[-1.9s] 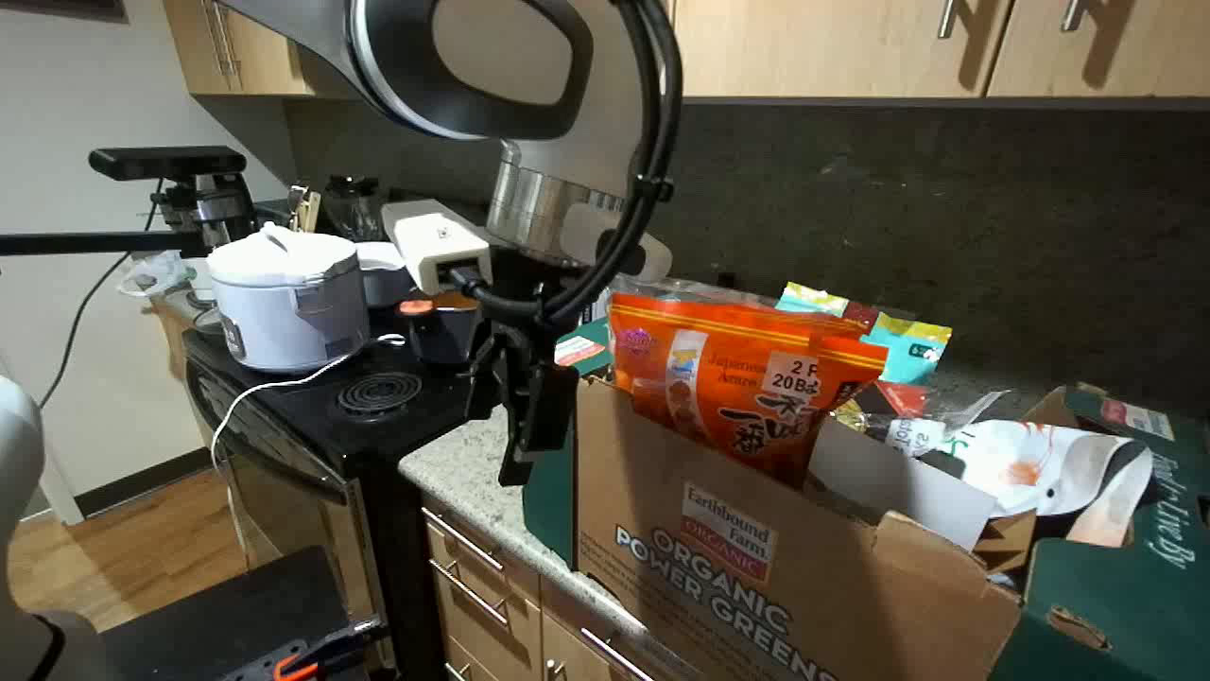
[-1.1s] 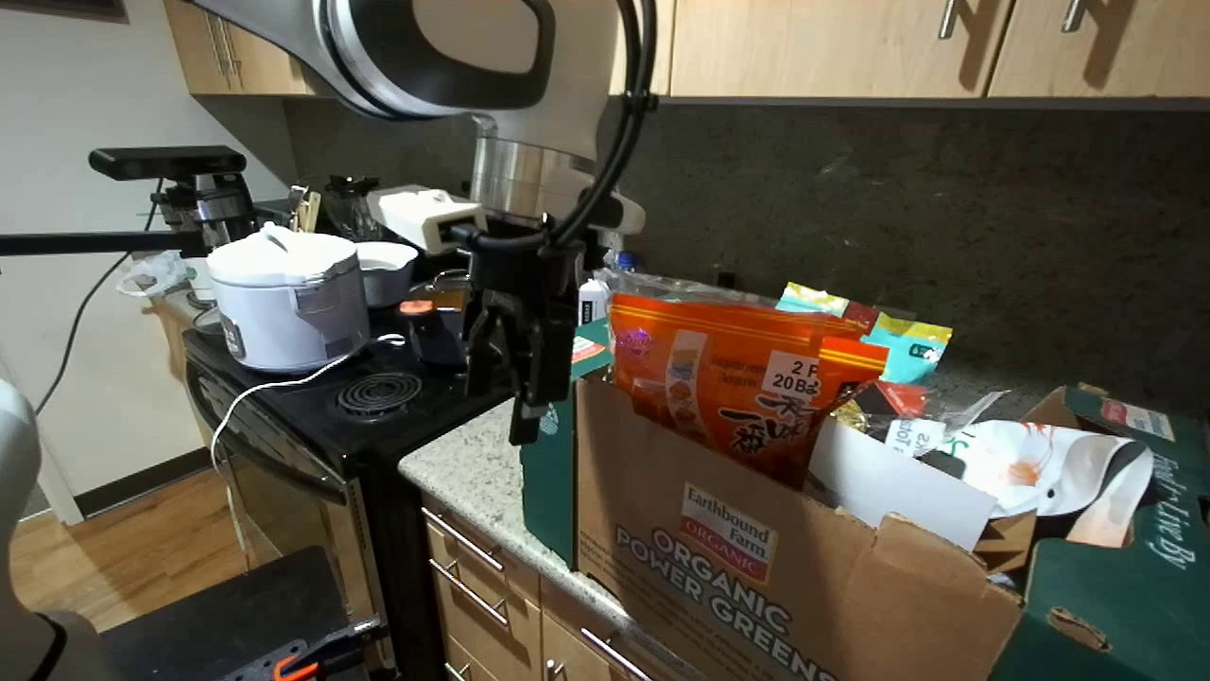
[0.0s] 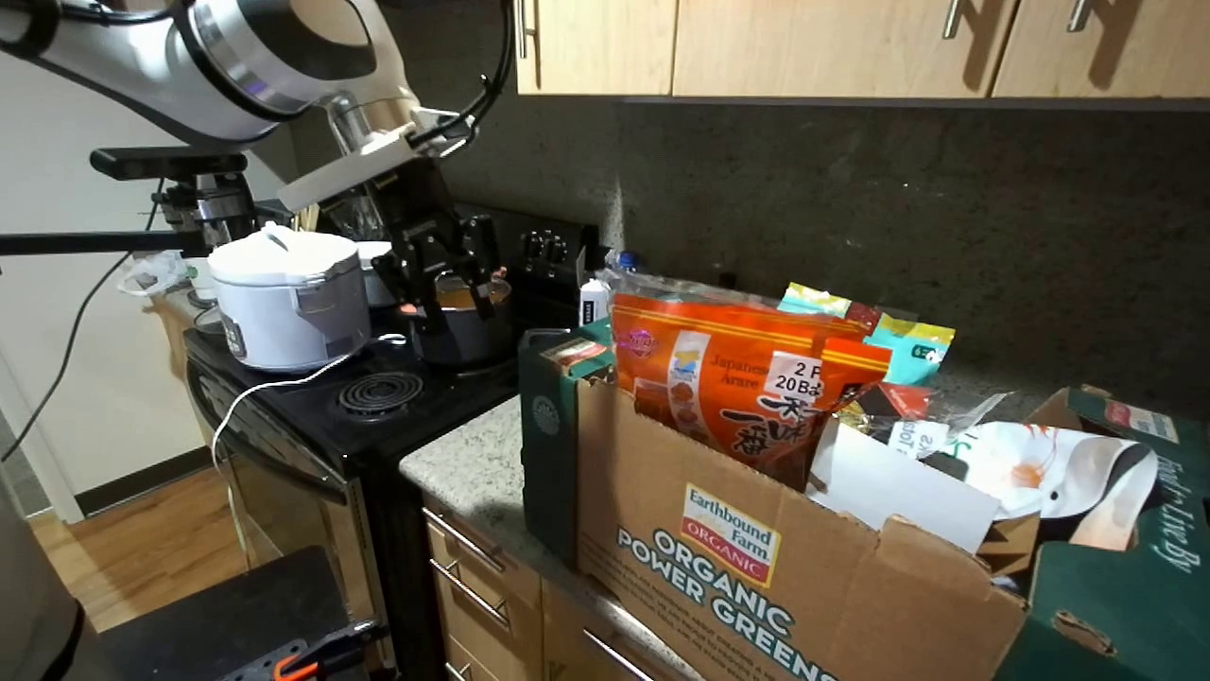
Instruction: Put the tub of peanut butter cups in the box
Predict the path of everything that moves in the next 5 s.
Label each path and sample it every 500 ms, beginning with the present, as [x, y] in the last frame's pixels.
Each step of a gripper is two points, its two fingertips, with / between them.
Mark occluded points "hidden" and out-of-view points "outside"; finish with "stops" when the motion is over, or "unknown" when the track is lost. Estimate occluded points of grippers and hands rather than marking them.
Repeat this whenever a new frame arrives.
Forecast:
gripper: [488, 318]/[447, 331] [510, 305]/[448, 331] [507, 304]/[442, 331] [484, 291]/[427, 324] [477, 282]/[432, 319] [477, 285]/[432, 322] [492, 311]/[456, 348] [508, 318]/[481, 353] [512, 318]/[491, 351] [518, 339]/[502, 364] [532, 339]/[516, 365]

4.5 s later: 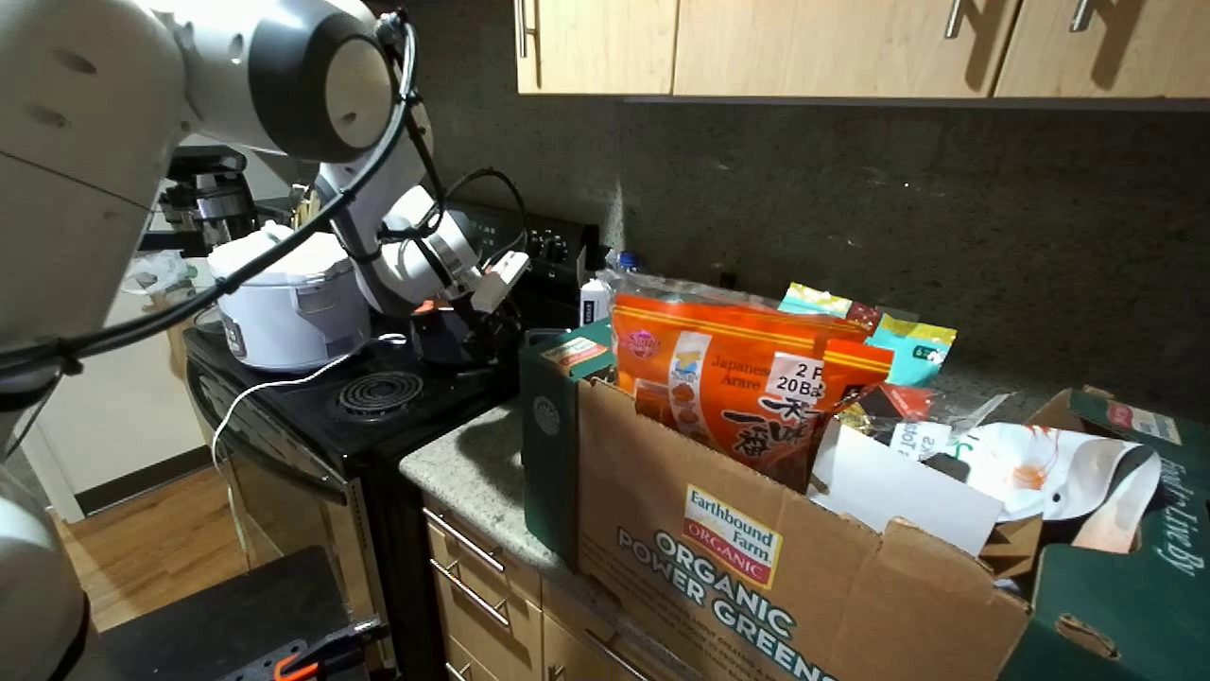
clear tub of peanut butter cups: [550, 369] [552, 368] [554, 368] [556, 367] [557, 367] [547, 370] [523, 379] [509, 376] [511, 376] [521, 398] [533, 405]
gripper: [519, 340]/[503, 365] [533, 339]/[517, 365] [536, 348]/[531, 356] [534, 344]/[531, 349] [537, 336]/[534, 340] [525, 335]/[522, 340] [505, 336]/[501, 340] [499, 331]/[494, 336] [503, 313]/[499, 317] [507, 269]/[502, 274] [511, 251]/[506, 256]

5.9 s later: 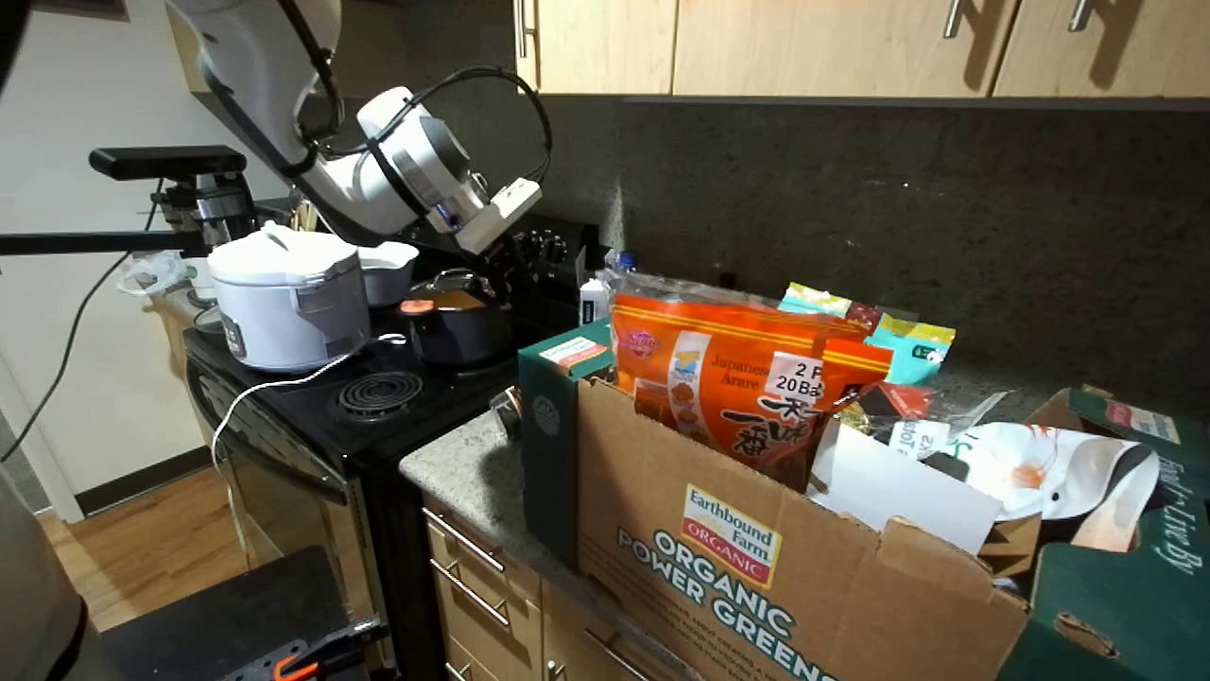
gripper: [537, 294]/[520, 313] [535, 320]/[518, 336] [535, 330]/[512, 350] [549, 343]/[524, 362] [559, 348]/[531, 369] [564, 356]/[536, 376] [562, 366]/[547, 376] [560, 369]/[555, 372] [556, 367]/[552, 370] [552, 359]/[548, 362] [552, 341]/[548, 344]

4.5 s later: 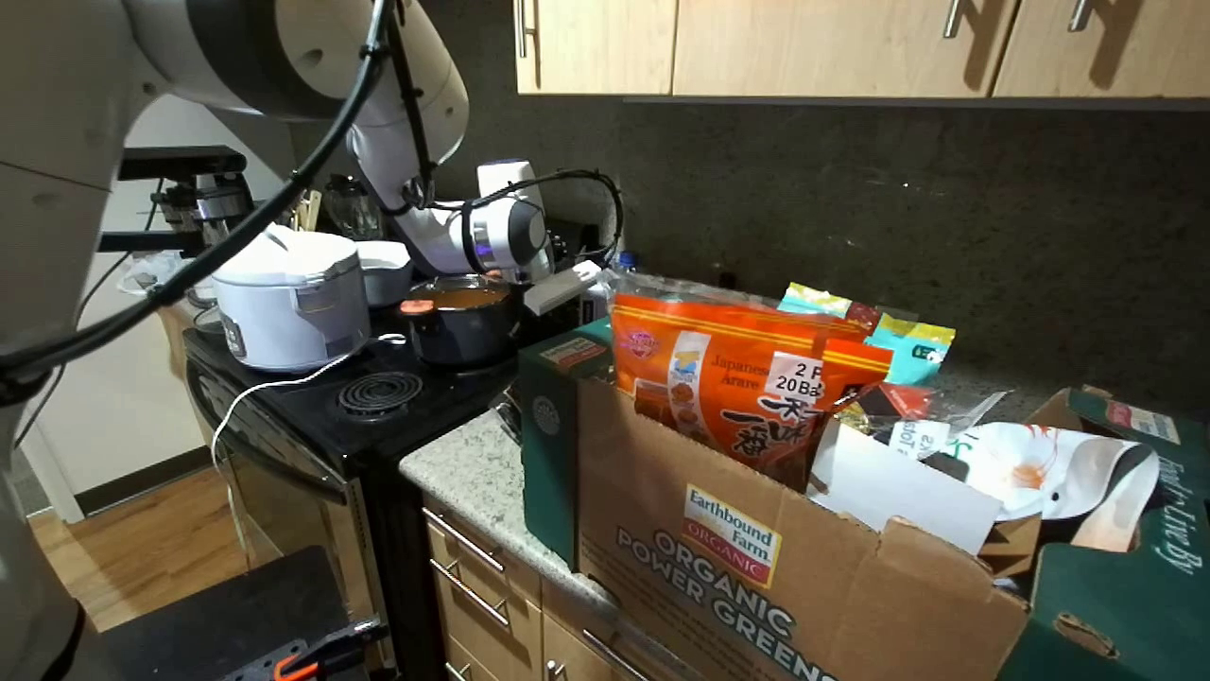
clear tub of peanut butter cups: [539, 399] [540, 382] [536, 361] [535, 331] [539, 303] [544, 278] [549, 253] [562, 229] [580, 224] stops
gripper: [552, 359]/[548, 362] [552, 339]/[548, 342] [542, 311]/[538, 315] [538, 280]/[534, 284] [535, 245]/[531, 249] [537, 223]/[532, 227] [540, 195]/[535, 200] [554, 164]/[548, 170] [571, 152]/[565, 159] stops

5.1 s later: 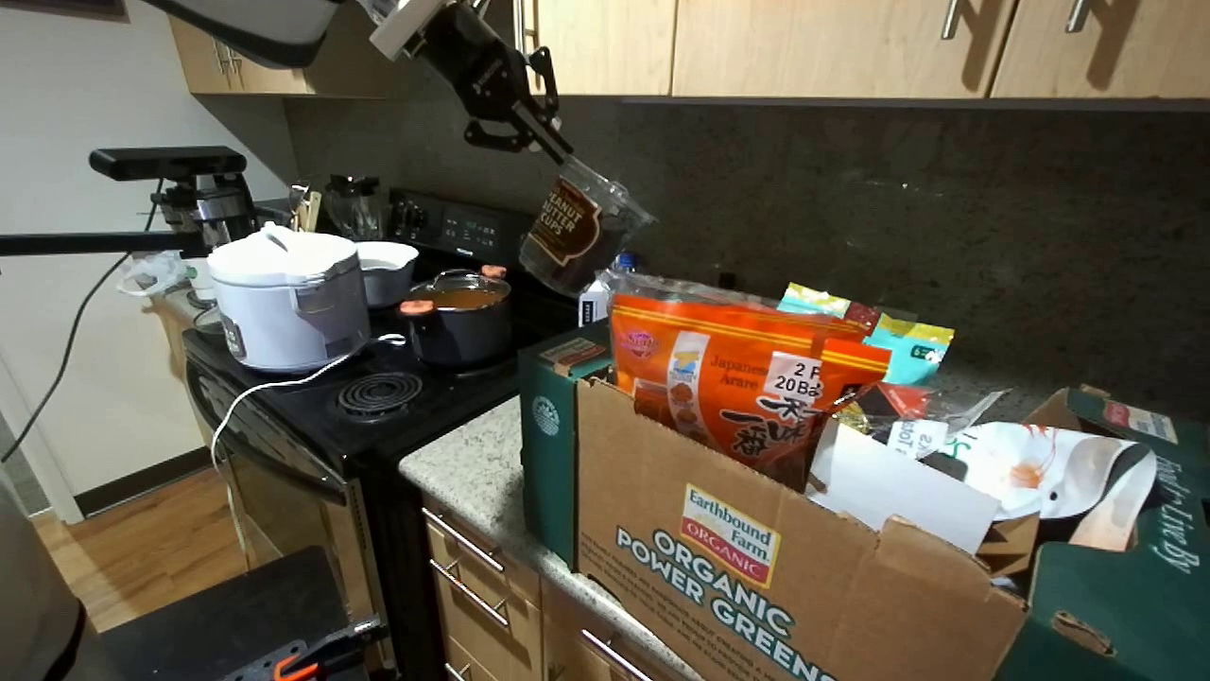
clear tub of peanut butter cups: [582, 225] [600, 227] [660, 235] [712, 261] [757, 293] [788, 327] [805, 355] [807, 373] [806, 381] [799, 387] hidden
orange snack bag: [734, 393] [734, 393] [734, 393] [734, 393] [735, 395] [734, 403] [734, 413] stops
gripper: [570, 153]/[564, 160] [586, 153]/[580, 160] [640, 167]/[634, 175] [690, 192]/[684, 199] [724, 231]/[717, 238] [756, 268]/[749, 275] [768, 305]/[761, 312] [767, 325]/[761, 331] [765, 332]/[759, 337] [751, 343]/[745, 348] [748, 347]/[721, 369]

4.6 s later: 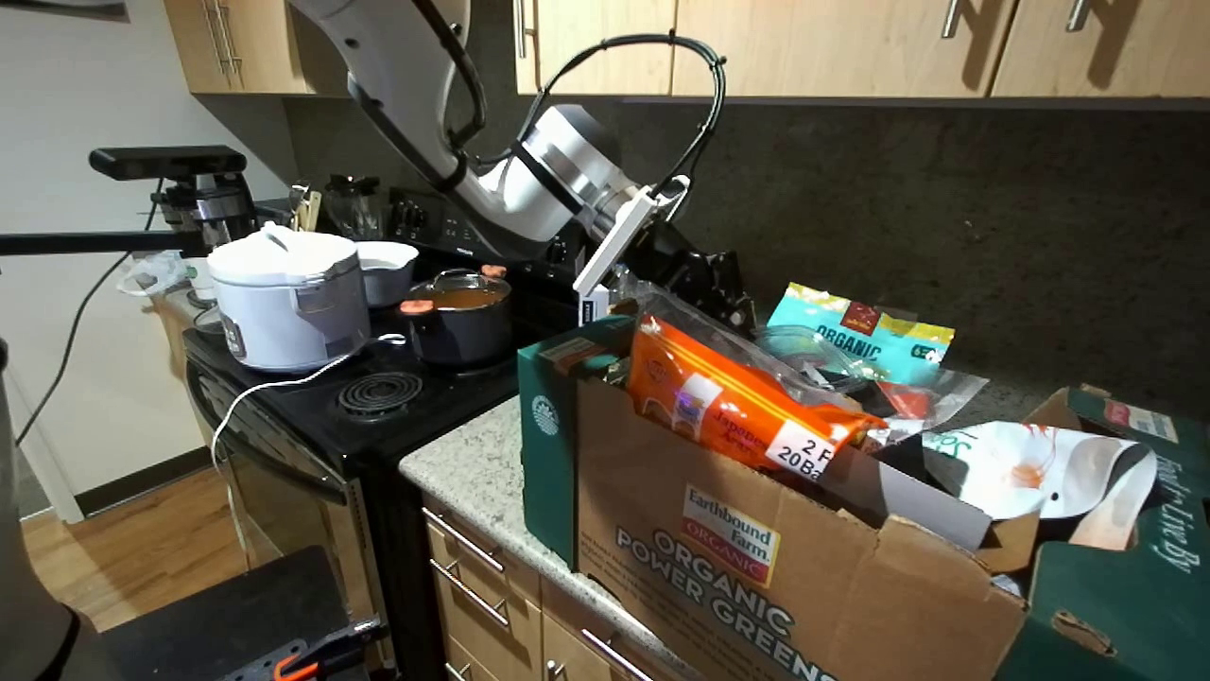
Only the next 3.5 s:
gripper: [748, 344]/[743, 349] [747, 347]/[717, 372] [735, 329]/[704, 355] [702, 265]/[667, 302] [643, 214]/[603, 262] [601, 206]/[557, 251] [555, 223]/[504, 256] [525, 231]/[477, 266]

